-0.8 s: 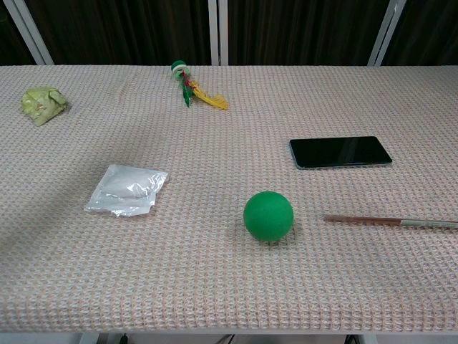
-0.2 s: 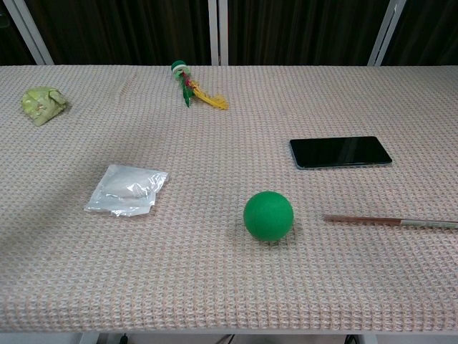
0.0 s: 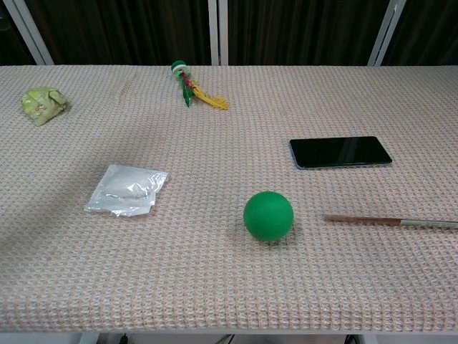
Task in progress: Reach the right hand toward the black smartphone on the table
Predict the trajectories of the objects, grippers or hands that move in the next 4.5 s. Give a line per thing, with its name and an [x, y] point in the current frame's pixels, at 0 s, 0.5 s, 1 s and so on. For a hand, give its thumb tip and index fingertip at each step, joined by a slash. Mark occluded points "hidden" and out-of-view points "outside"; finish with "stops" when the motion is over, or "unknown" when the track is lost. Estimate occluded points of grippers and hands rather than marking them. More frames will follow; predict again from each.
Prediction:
black smartphone with blue back: [341, 153] [341, 153] [341, 153] [341, 153] [341, 153] [340, 154] [337, 148] [333, 136] [333, 126] [333, 122]
left robot hand: outside [14, 36]/[27, 3] [17, 50]/[19, 6] [16, 58]/[14, 14] [16, 63]/[16, 22] [22, 70]/[22, 30] [27, 77]/[28, 38] [31, 81]/[33, 43] [35, 82]/[37, 46] [38, 81]/[38, 46]
right robot hand: outside [447, 166]/[407, 99] [389, 168]/[351, 115] [371, 176]/[335, 125] [361, 176]/[328, 128] [357, 173]/[325, 127] [352, 163]/[326, 128] [348, 143]/[331, 126] [347, 123]/[328, 101] [348, 113]/[325, 78]

